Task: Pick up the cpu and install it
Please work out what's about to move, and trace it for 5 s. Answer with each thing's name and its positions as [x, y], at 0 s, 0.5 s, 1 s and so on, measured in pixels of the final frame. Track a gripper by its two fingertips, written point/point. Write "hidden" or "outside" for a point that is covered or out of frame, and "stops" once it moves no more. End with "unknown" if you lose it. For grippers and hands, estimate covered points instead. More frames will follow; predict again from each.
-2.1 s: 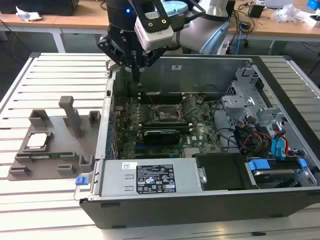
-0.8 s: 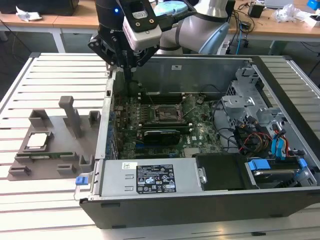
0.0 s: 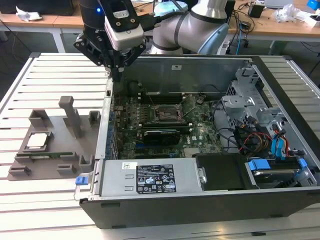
gripper: [118, 92]/[118, 92] [113, 92]/[113, 92] [109, 92]/[109, 92] [104, 92]/[104, 92] [100, 92]/[100, 92] [96, 92]/[95, 92] [91, 92]/[91, 92] [86, 92]/[85, 92] [82, 92]/[82, 92] [77, 93]/[76, 93] [74, 93]/[73, 93]

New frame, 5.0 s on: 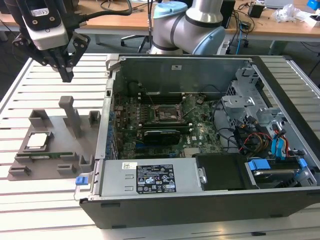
gripper: [74, 93]/[73, 93] [69, 93]/[69, 93] [65, 93]/[64, 93] [59, 93]/[59, 93] [54, 93]/[54, 93] [49, 93]/[48, 93] [45, 93]/[44, 93] [40, 93]/[40, 93] [36, 93]/[36, 93] [32, 93]/[32, 93] [29, 94]/[29, 94]

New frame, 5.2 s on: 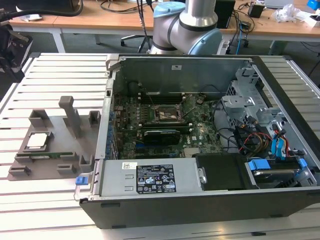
gripper: [28, 94]/[27, 94] [24, 94]/[24, 94] [20, 94]/[20, 94] [16, 94]/[16, 94] [14, 94]/[13, 94] [14, 94]/[13, 94] [14, 94]/[13, 94] [14, 94]/[13, 94] [16, 94]/[11, 94] [25, 93]/[0, 93] [26, 95]/outside

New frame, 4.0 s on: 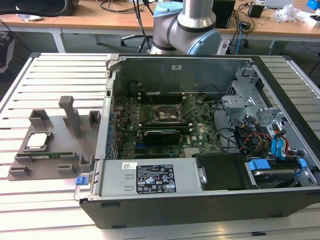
gripper: [16, 94]/[11, 94] [25, 93]/[0, 93] [26, 95]/outside [27, 97]/[1, 97] [29, 100]/[4, 100] [31, 102]/[5, 102] [33, 105]/[8, 105] [34, 107]/[9, 106] [35, 109]/[11, 108] [36, 110]/[12, 110] [37, 112]/[13, 112]

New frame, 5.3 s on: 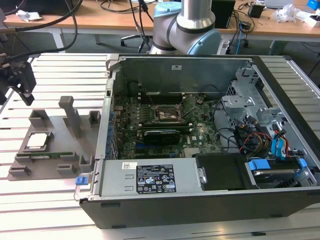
gripper: [38, 113]/[14, 113] [39, 115]/[15, 114] [40, 117]/[17, 116] [41, 118]/[18, 117] [42, 119]/[19, 119] [43, 121]/[20, 121] [44, 123]/[22, 122] [45, 124]/[23, 124] [46, 125]/[24, 125] [47, 127]/[25, 127] [48, 128]/[26, 128]

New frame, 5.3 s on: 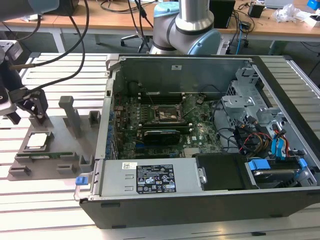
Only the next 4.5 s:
gripper: [49, 130]/[27, 130] [49, 131]/[28, 133] [50, 133]/[28, 135] [50, 136]/[29, 138] [51, 139]/[30, 141] [53, 142]/[33, 144] [54, 144]/[34, 146] stops

